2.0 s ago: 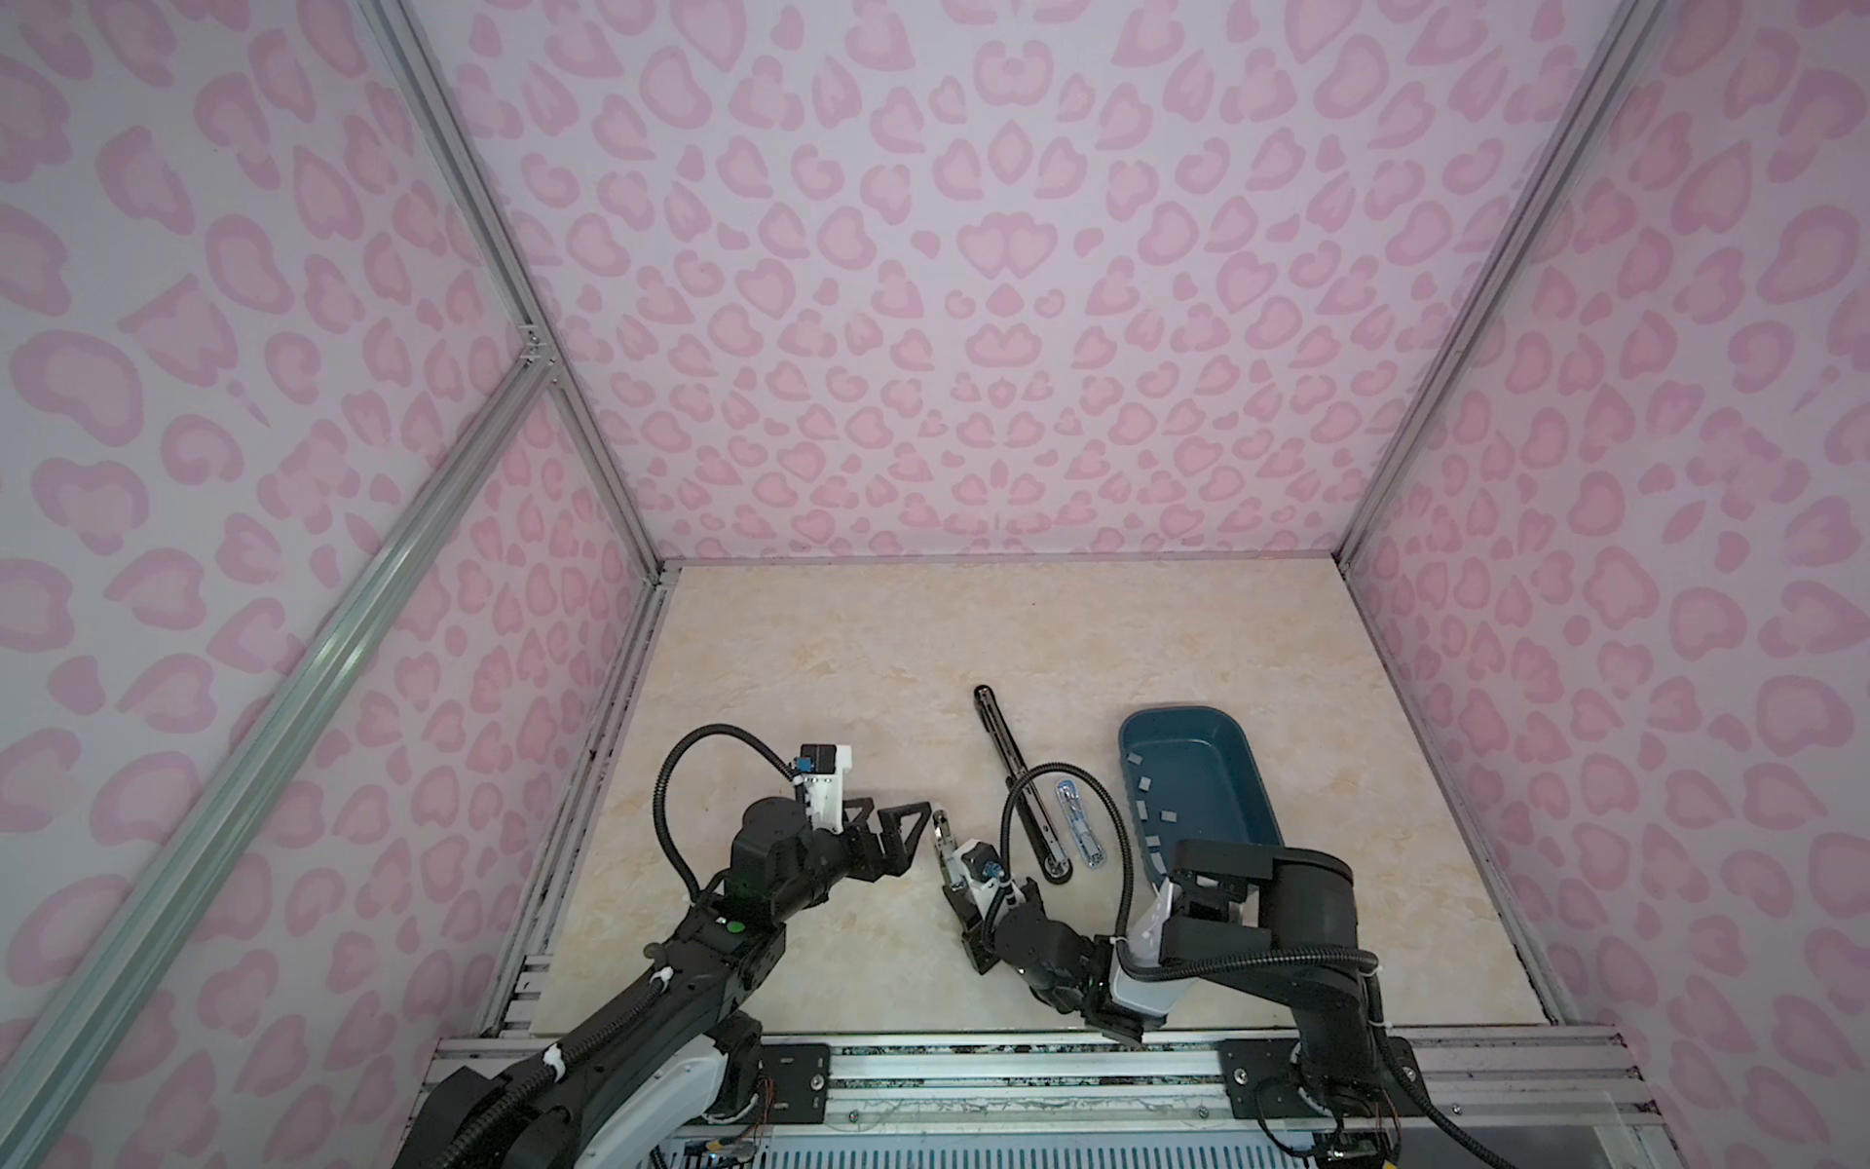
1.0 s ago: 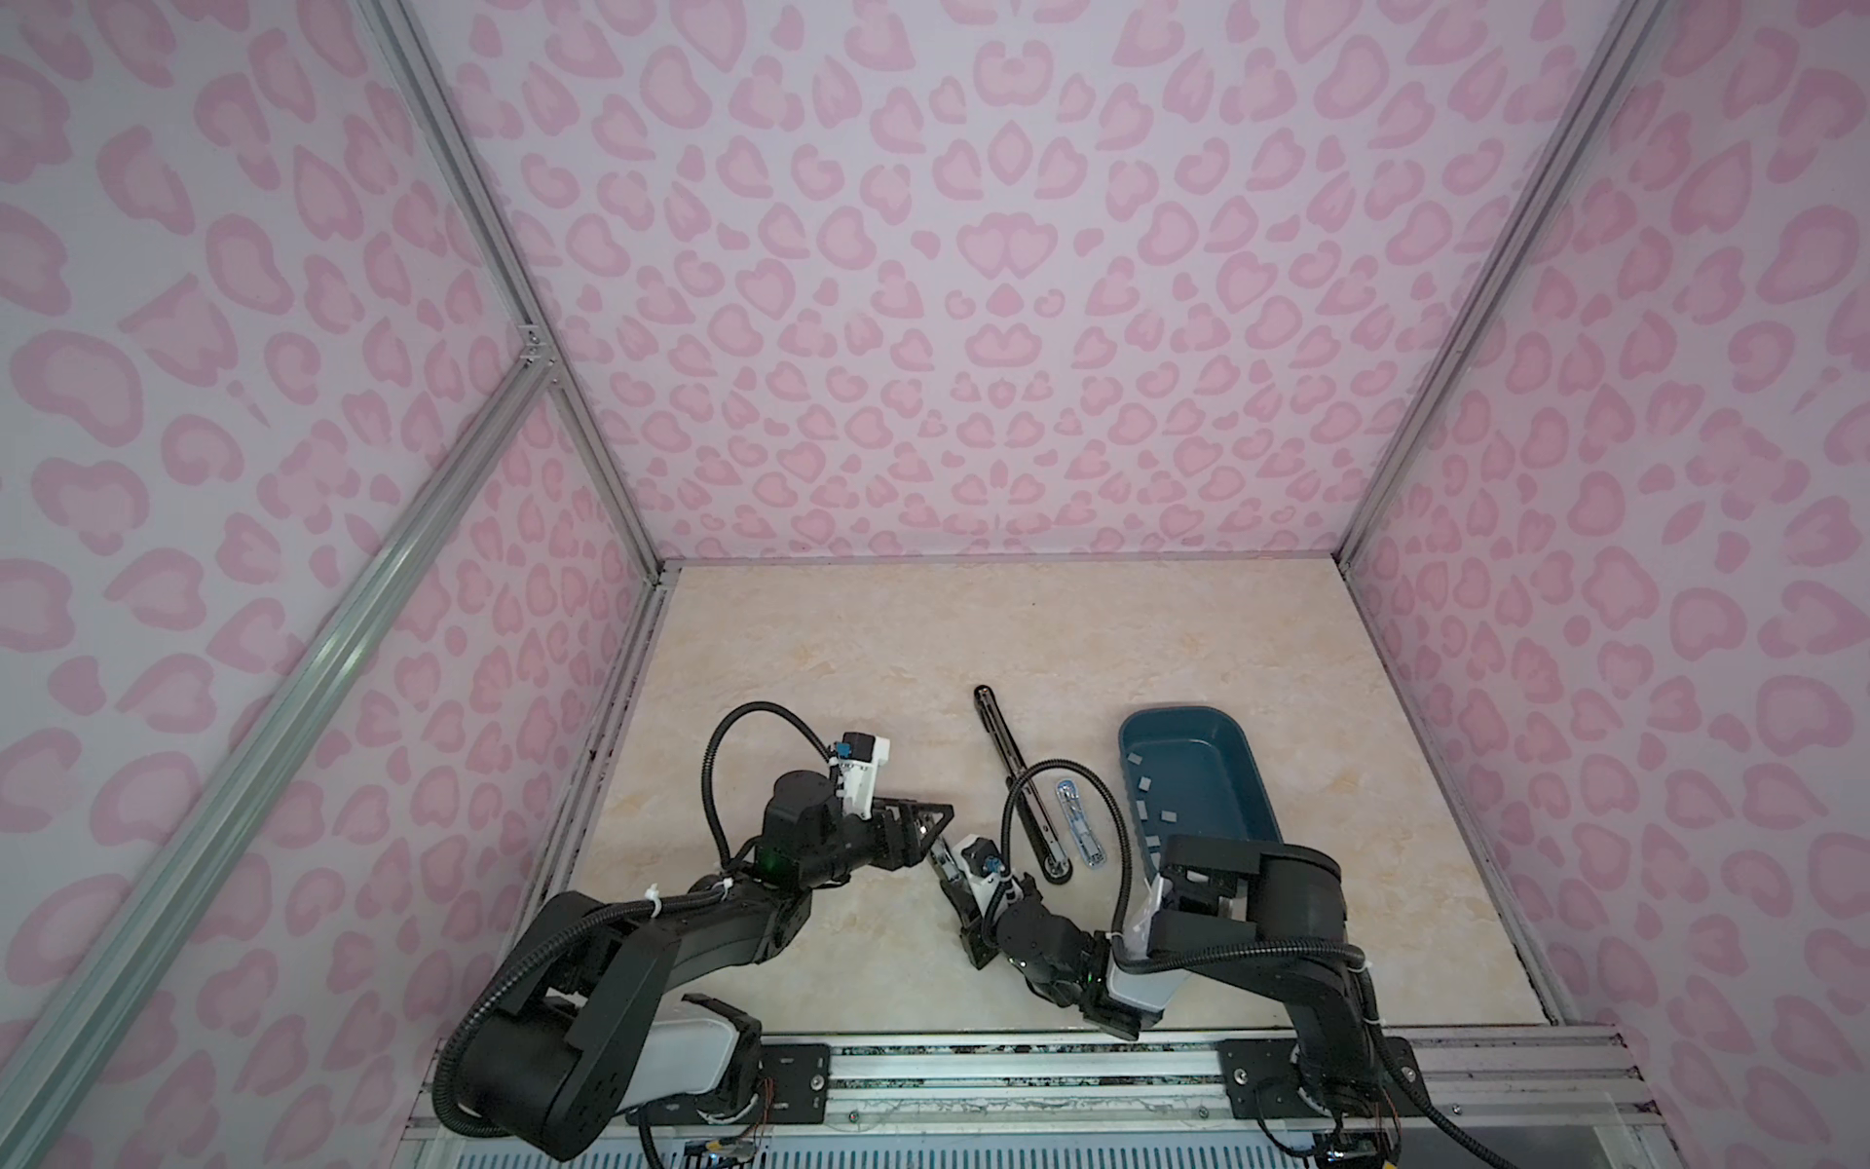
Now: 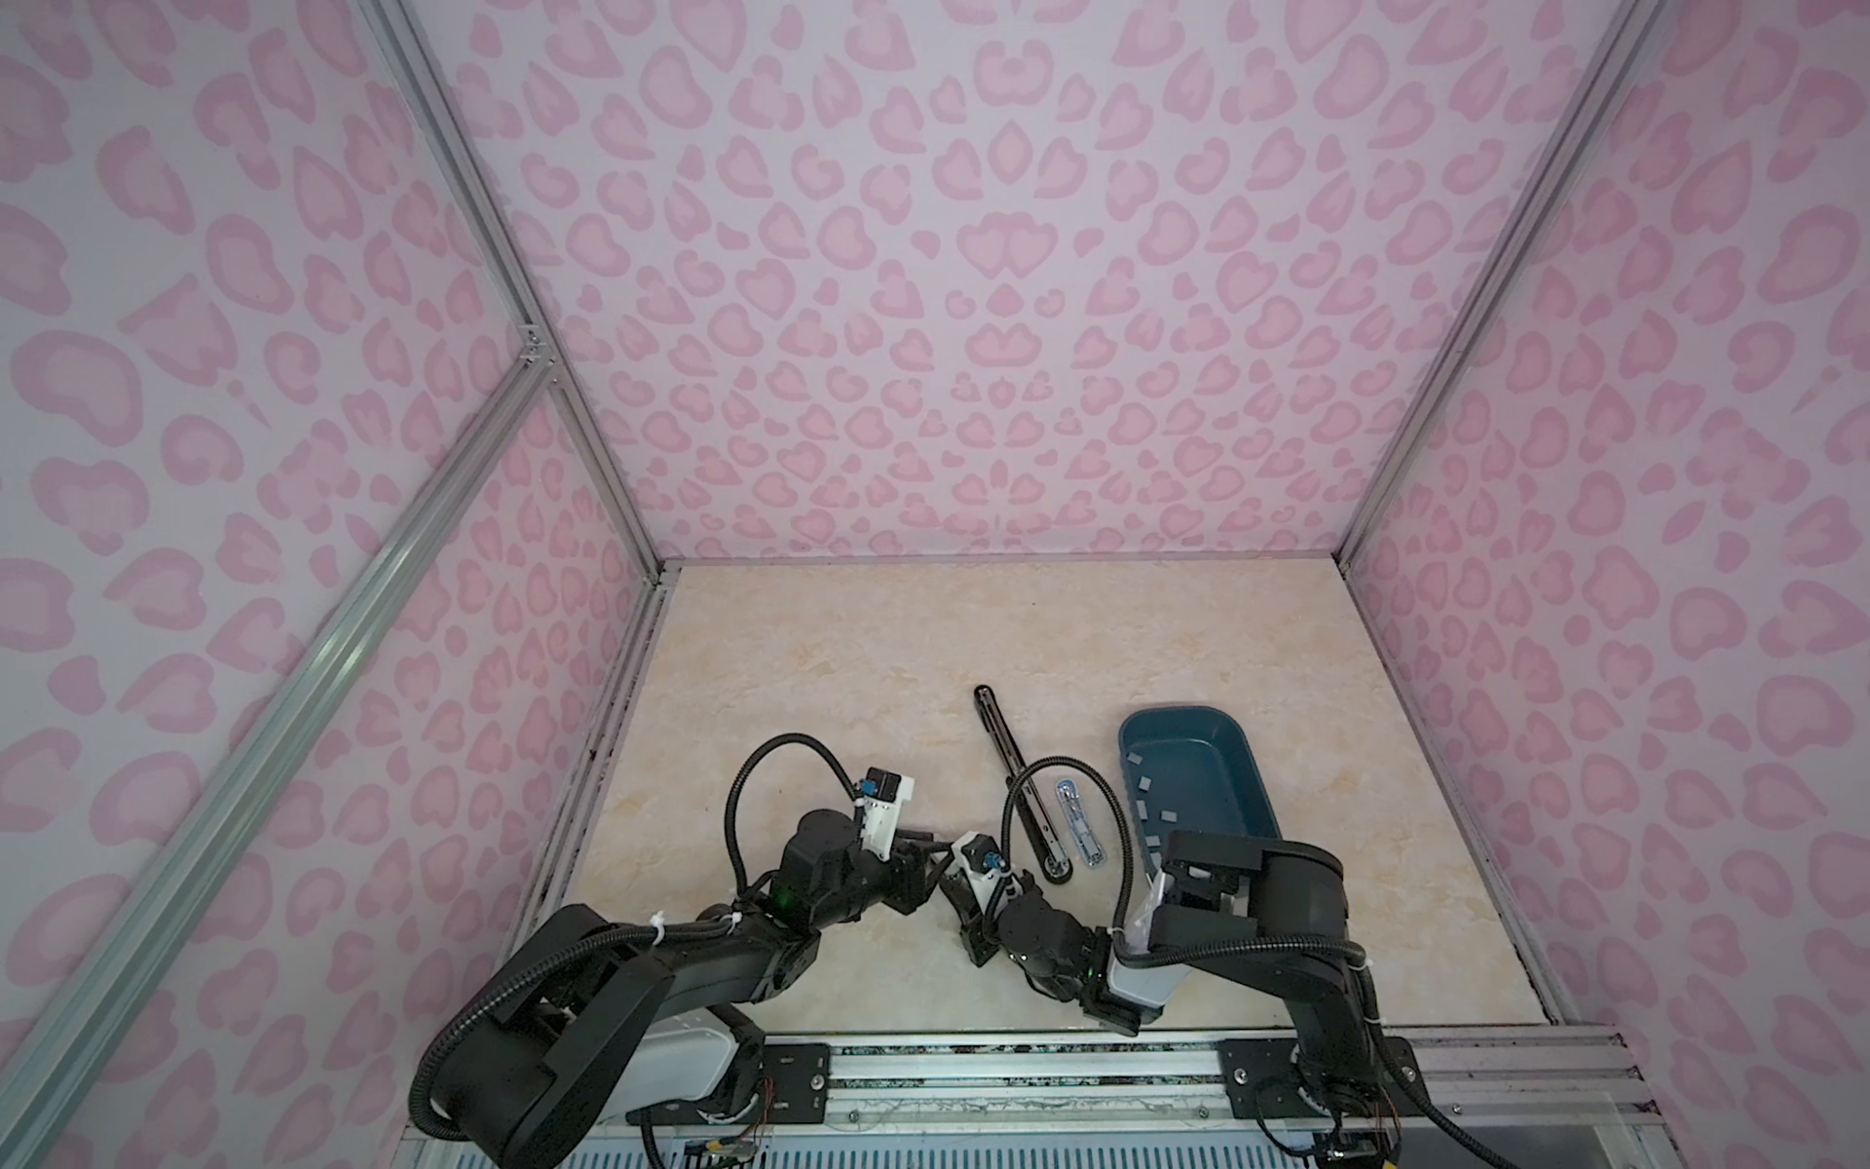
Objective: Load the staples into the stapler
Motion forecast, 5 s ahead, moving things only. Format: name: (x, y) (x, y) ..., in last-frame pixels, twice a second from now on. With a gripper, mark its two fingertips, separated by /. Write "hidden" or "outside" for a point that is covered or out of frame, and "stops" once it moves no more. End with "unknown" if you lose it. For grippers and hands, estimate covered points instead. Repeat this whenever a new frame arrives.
small beige stapler: (955, 880) (955, 877) (954, 872) (953, 871) (953, 871) (953, 868) (953, 868) (949, 865) (946, 860) (943, 852) (940, 843)
robot's left gripper: (933, 839)/(956, 850) (918, 838)/(945, 848) (914, 837)/(942, 846) (917, 837)/(943, 846) (920, 840)/(944, 849) (923, 839)/(946, 848) (922, 840)/(945, 849) (912, 835)/(941, 845) (898, 819)/(934, 830) (895, 833)/(929, 843) (907, 840)/(935, 847)

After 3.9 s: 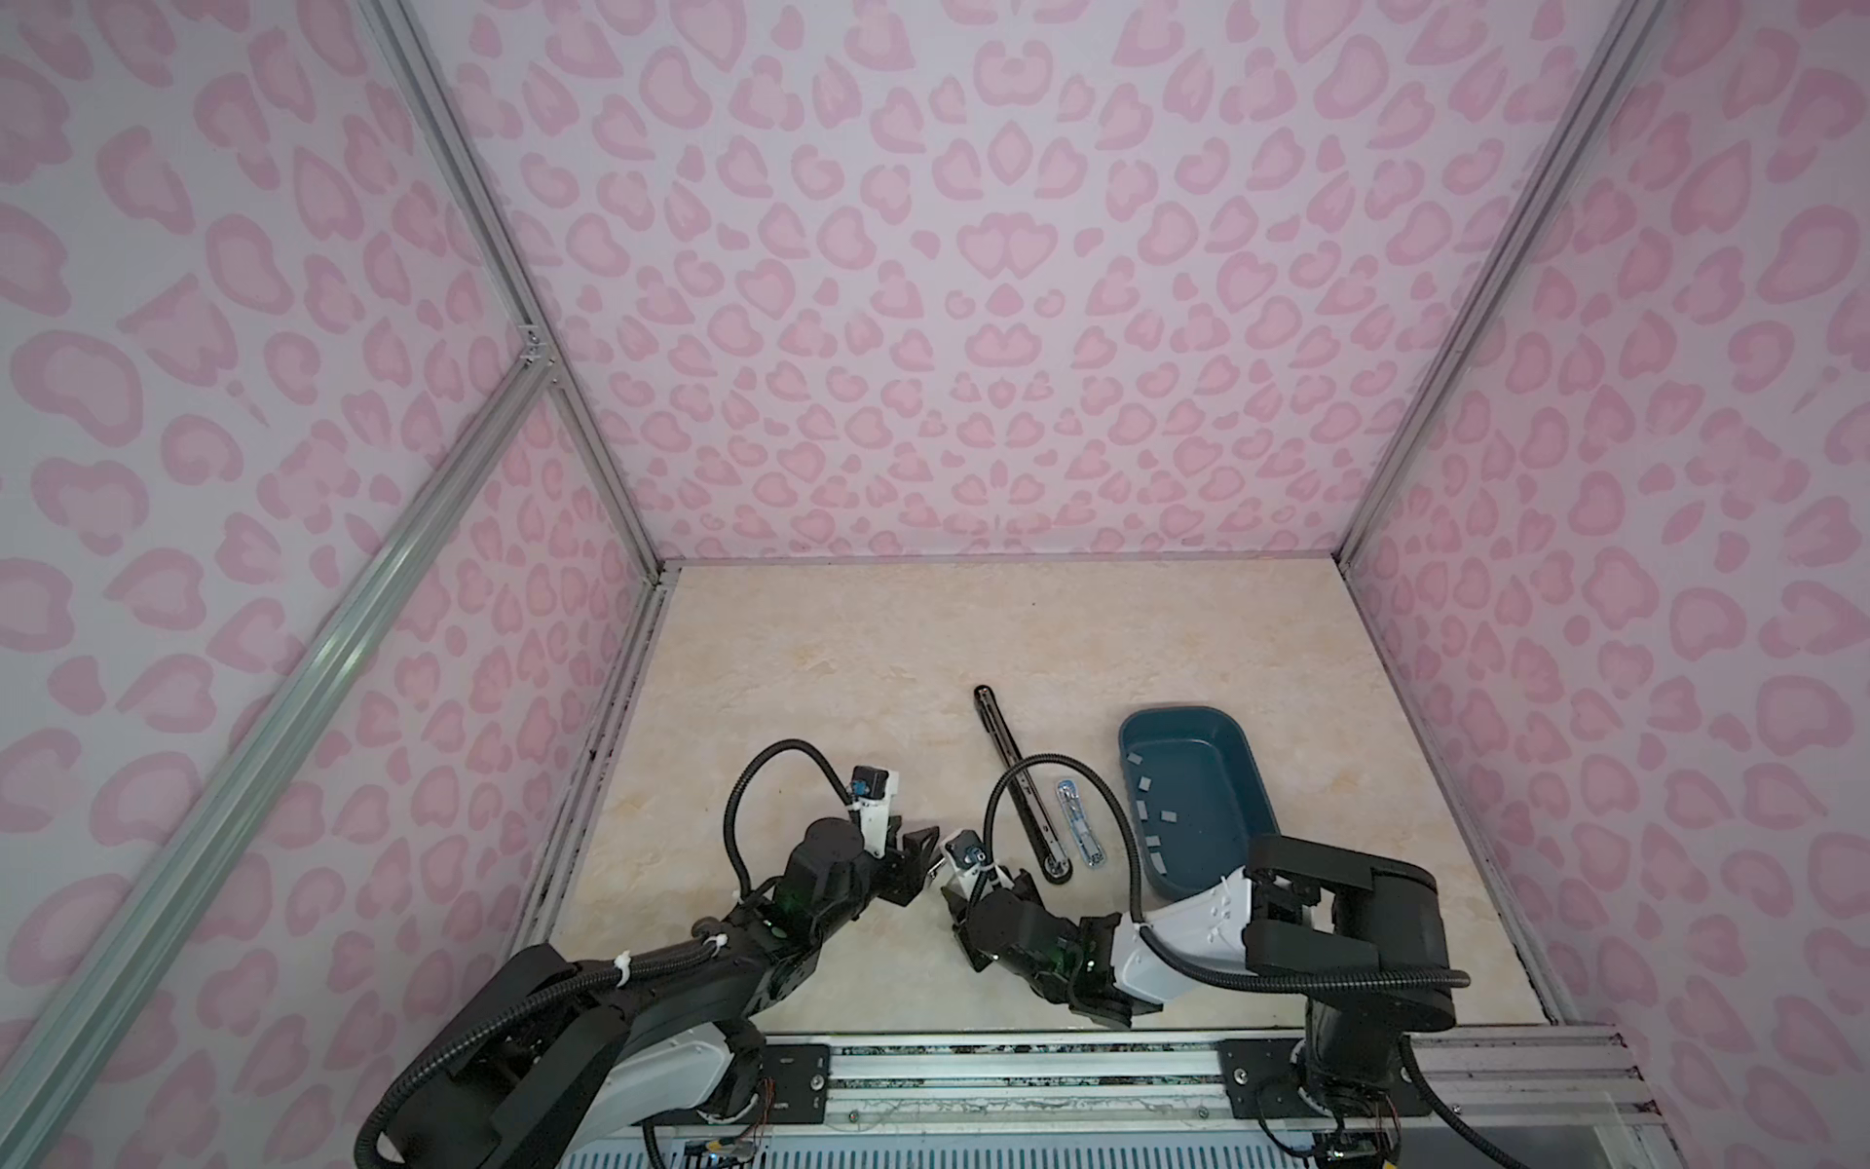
small beige stapler: (947, 862) (944, 853) (941, 845) (938, 836) (936, 830) (934, 824) (932, 818) stops
robot's left gripper: (902, 821)/(937, 832) (893, 824)/(929, 834) (904, 842)/(932, 849) (922, 832)/(935, 836) (925, 830)/(931, 831) (922, 829)/(927, 830) (914, 827)/(922, 828) (907, 828)/(918, 829) (885, 815)/(903, 815) (897, 801)/(915, 803) (907, 808)/(924, 810)
robot's right gripper: (946, 889)/(967, 872) (950, 878)/(977, 859) (956, 861)/(978, 849) (954, 858)/(974, 846) (955, 858)/(977, 845) (944, 850)/(966, 837) (957, 831)/(980, 821) (950, 823)/(972, 816) (962, 821)/(984, 813) (932, 798)/(953, 789) (928, 807)/(948, 799)

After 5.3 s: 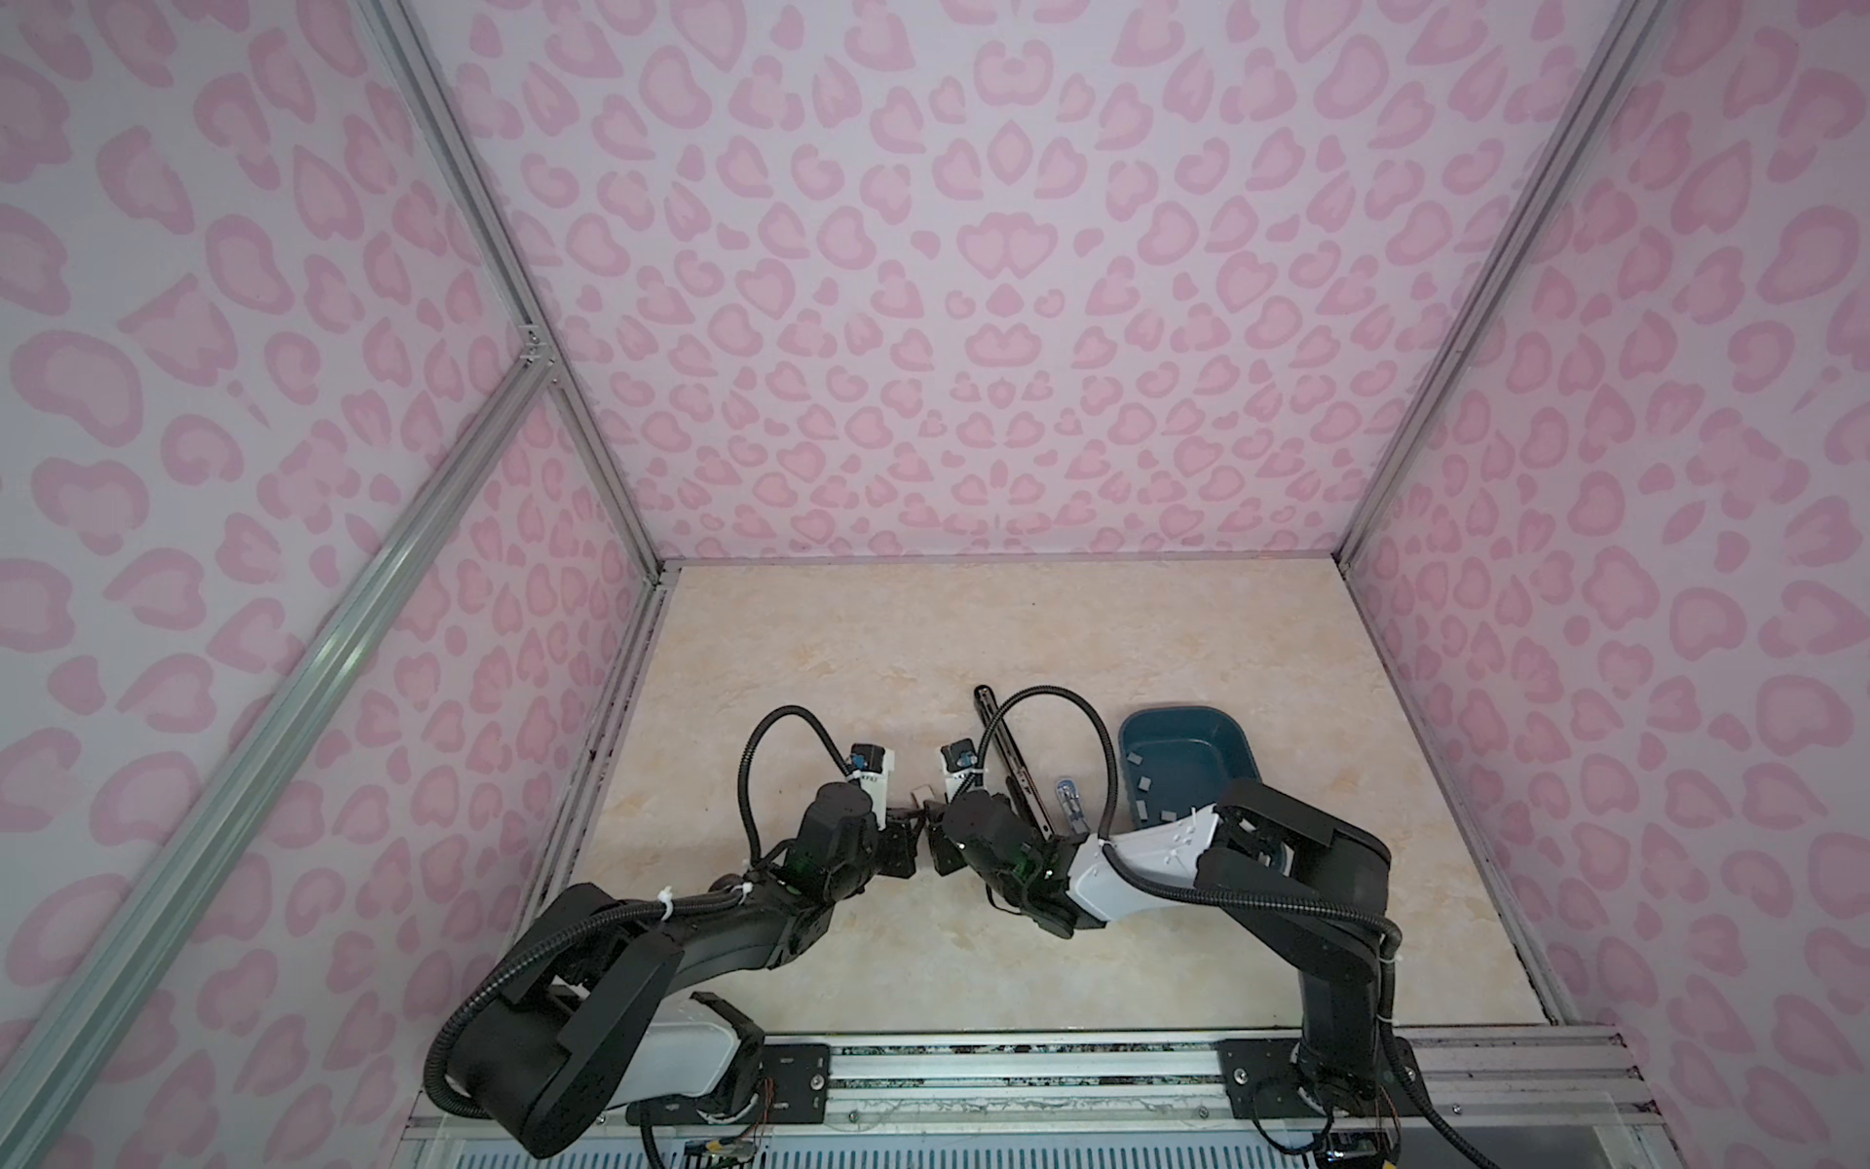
robot's left gripper: (911, 815)/(925, 817) (909, 826)/(922, 828) (909, 821)/(922, 822) (887, 795)/(903, 795) (895, 793)/(909, 793) (904, 815)/(915, 816) (897, 792)/(909, 792) (880, 778)/(892, 777) (889, 784)/(900, 784) stops

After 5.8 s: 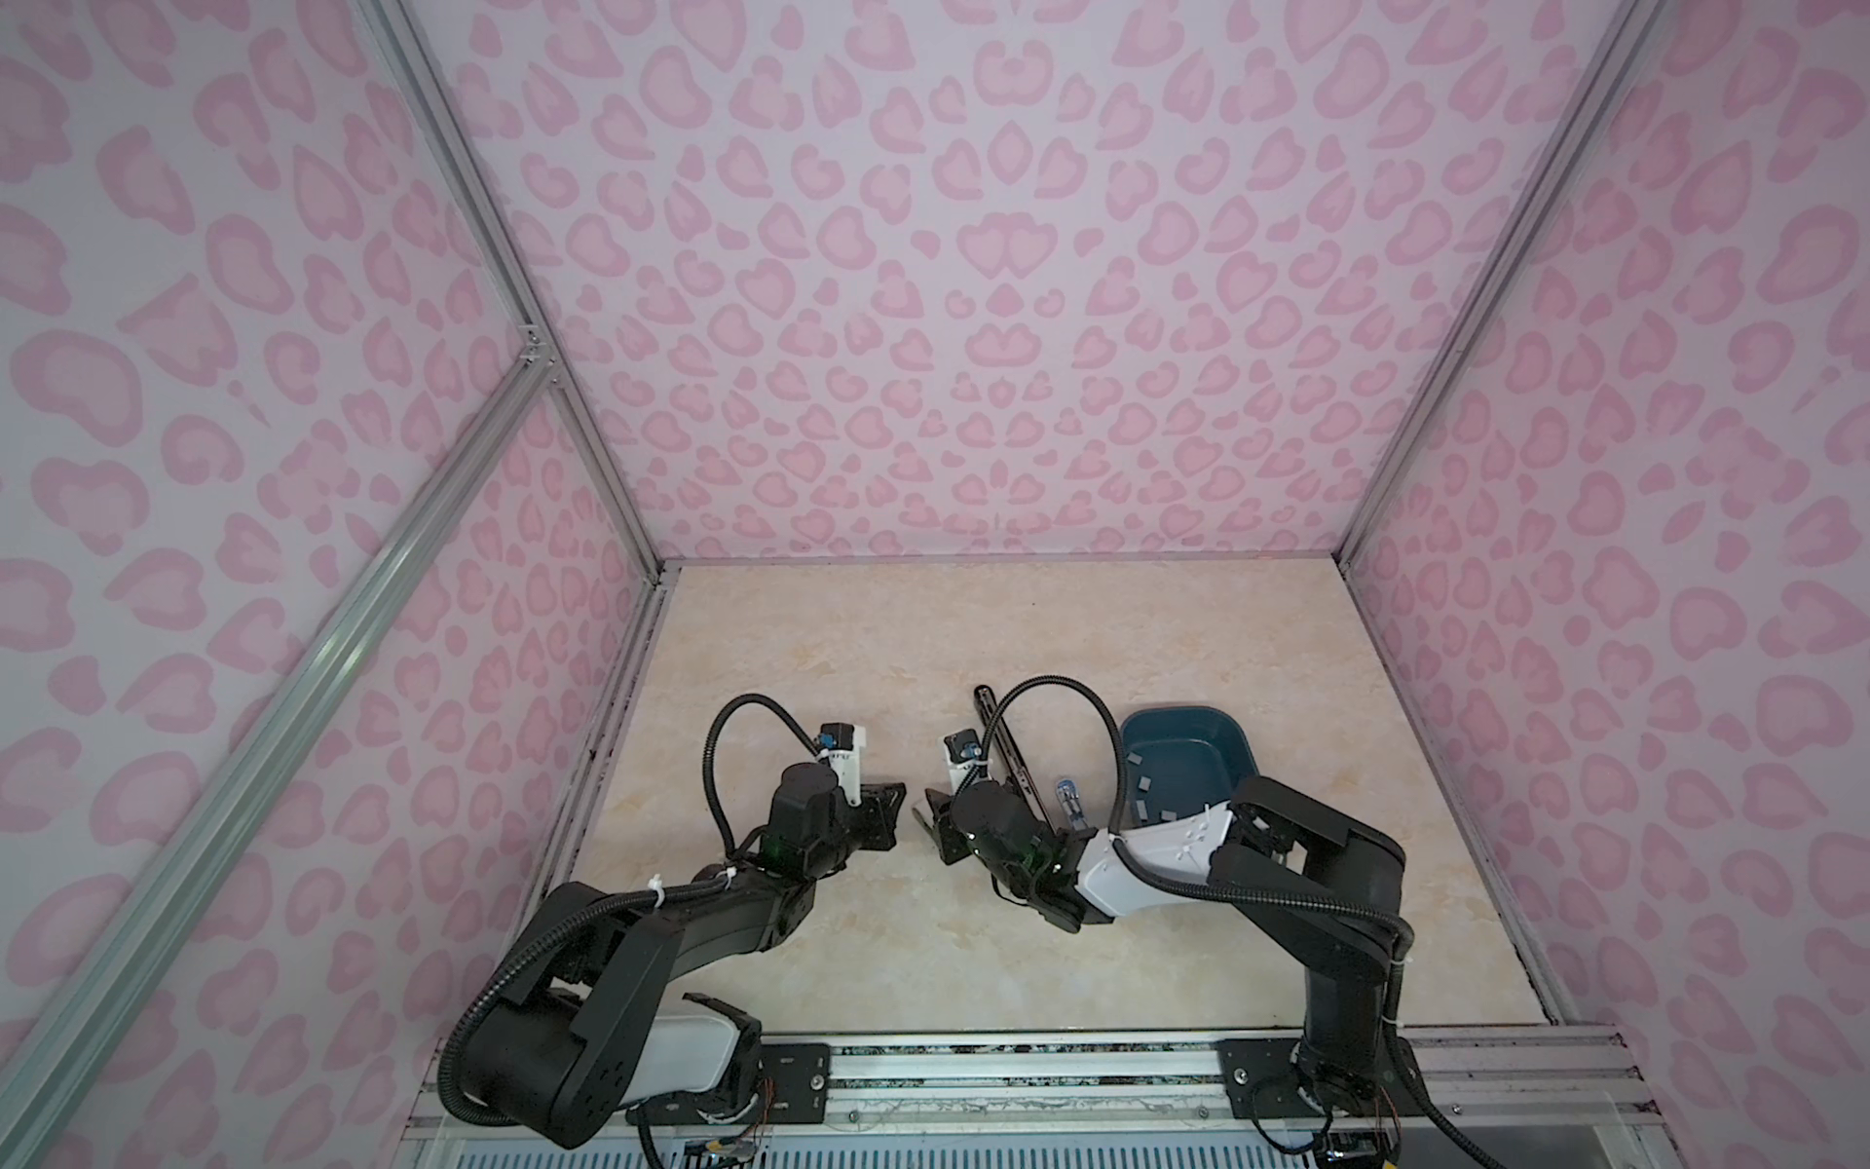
long black stapler: (1020, 783) (1020, 783) (1020, 783) (1020, 783) (1020, 783) (992, 788) (985, 779) (984, 772) (968, 775) (964, 784) (971, 793)
robot's left gripper: (895, 789)/(905, 789) (919, 758)/(938, 761) (960, 755)/(1005, 761) (976, 758)/(1024, 761) (980, 762)/(1027, 764) (949, 762)/(998, 757) (937, 753)/(982, 740) (945, 740)/(988, 722) (954, 727)/(992, 707) (953, 689)/(982, 676) (973, 698)/(1004, 703)
robot's right gripper: (928, 792)/(951, 782) (998, 813)/(1033, 796) (1034, 848)/(1066, 832) (1041, 844)/(1073, 830) (1039, 832)/(1056, 824) (1021, 835)/(1030, 830) (1013, 829)/(1021, 825) (1004, 814)/(1013, 811) (997, 812)/(1005, 809) (984, 831)/(992, 826) (989, 835)/(997, 830)

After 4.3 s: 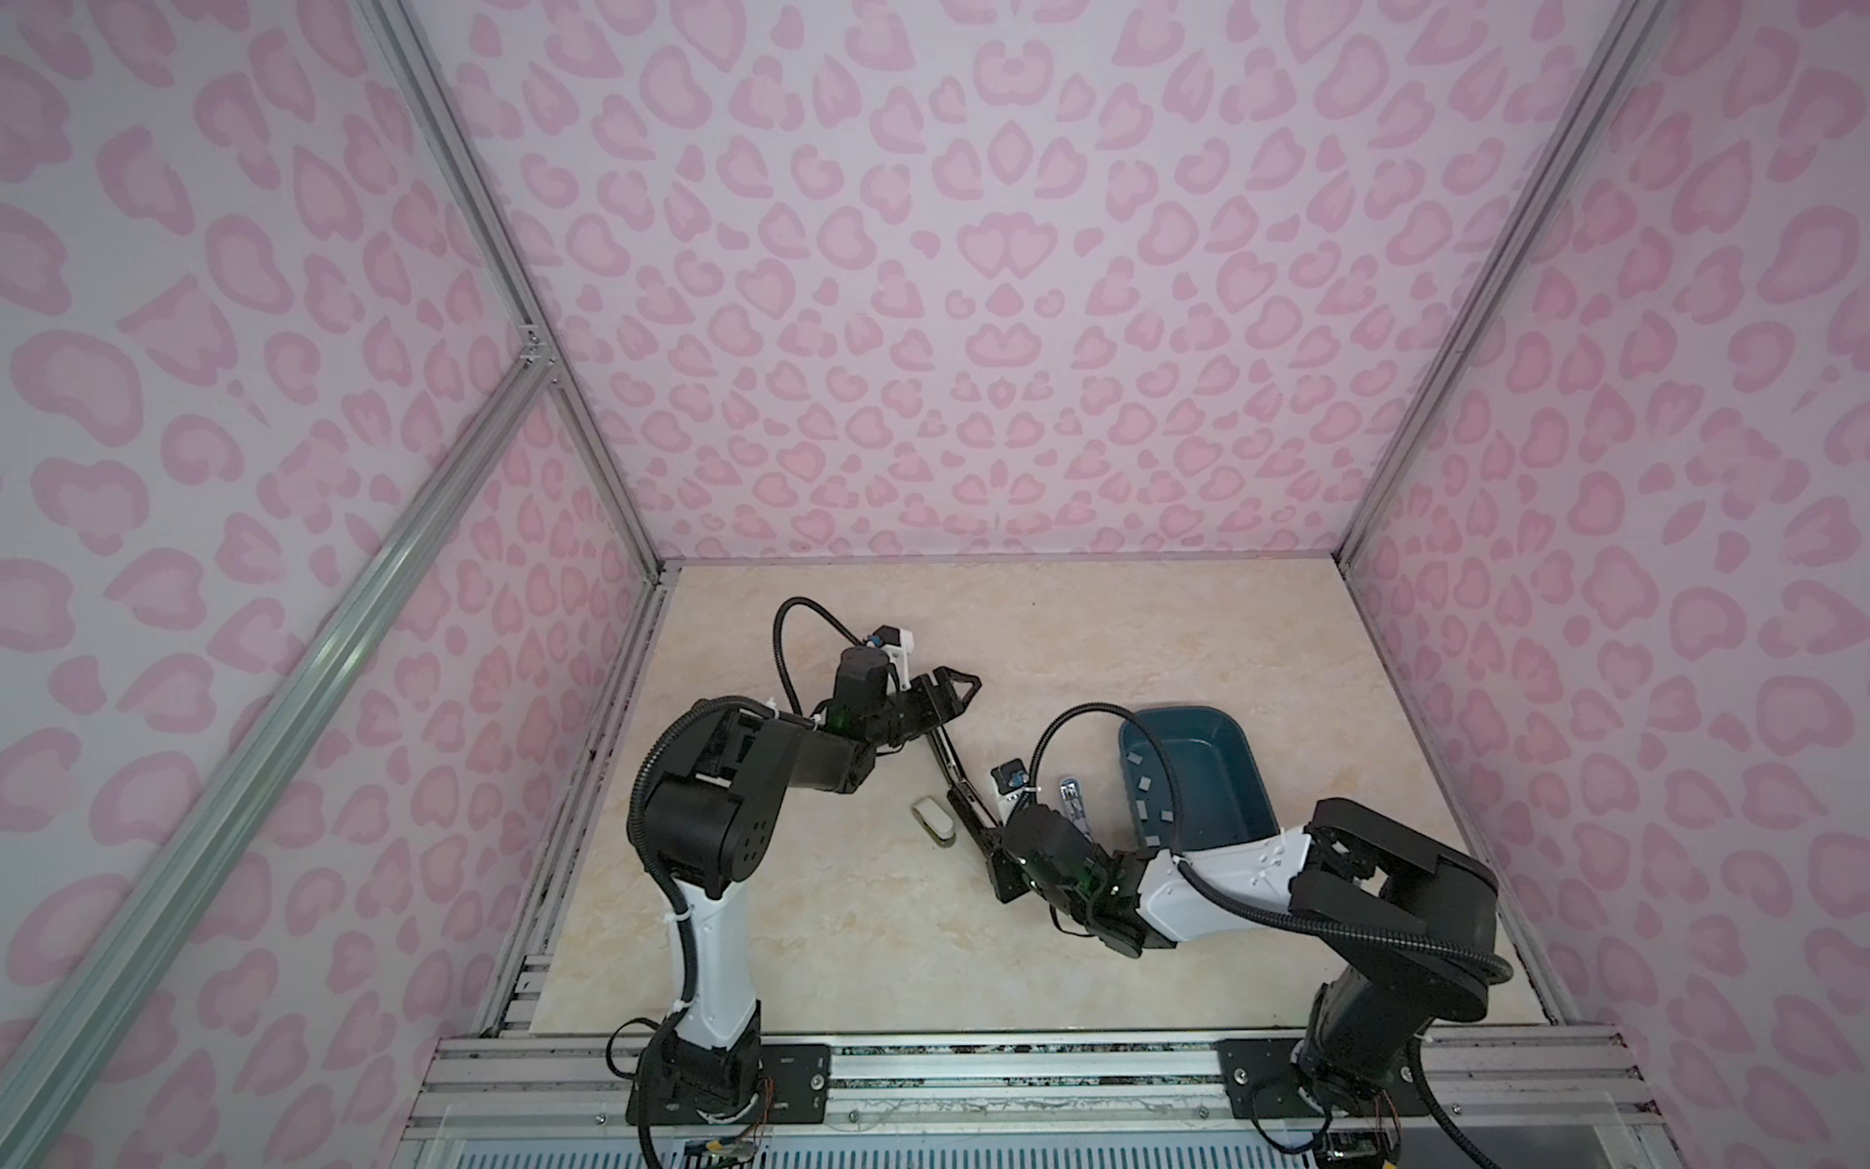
robot's left gripper: (948, 701)/(981, 684) (964, 682)/(992, 679) (971, 713)/(1004, 723) stops
robot's right gripper: (985, 834)/(993, 830) (987, 832)/(995, 827) (989, 842)/(1006, 831) (998, 857)/(1027, 837) (1008, 835)/(1034, 819) (1009, 840)/(1028, 828) (997, 847)/(1013, 835) (1003, 846)/(1010, 841) (999, 837)/(1006, 832) stops

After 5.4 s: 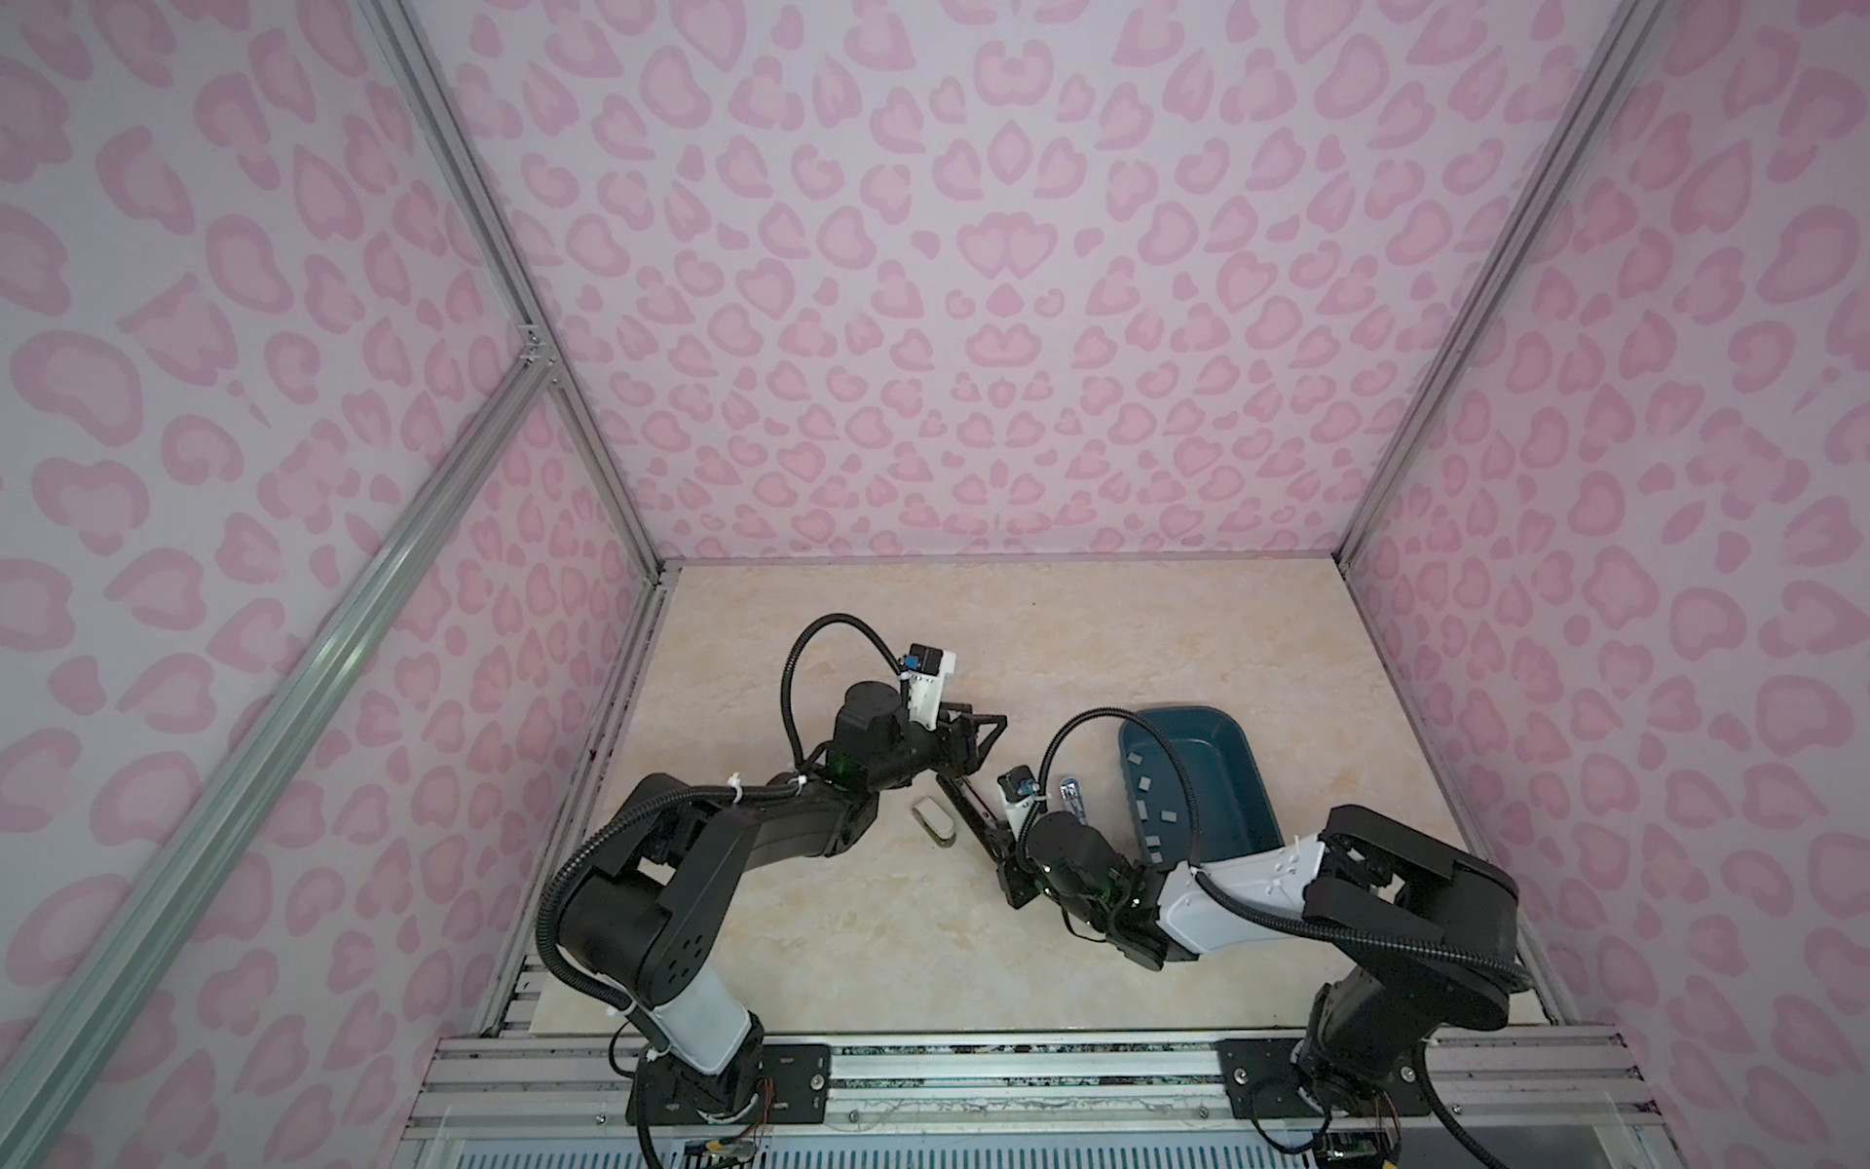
long black stapler: (967, 801) (967, 799) (958, 776) (946, 759) stops
robot's left gripper: (972, 710)/(1005, 722) (971, 711)/(1004, 722) (971, 710)/(1003, 722) (963, 702)/(1002, 719) (948, 709)/(990, 730) (915, 749)/(960, 771) (907, 758)/(954, 779) stops
robot's right gripper: (989, 832)/(997, 827) (990, 823)/(991, 823) (989, 847)/(990, 846) (1001, 879)/(1003, 878) (1007, 877)/(1019, 869) (1006, 923)/(1035, 899) (1007, 933)/(1033, 912) (998, 952)/(1014, 935) (1003, 937)/(1024, 918) (997, 934)/(1004, 927) (1014, 890)/(1019, 887)

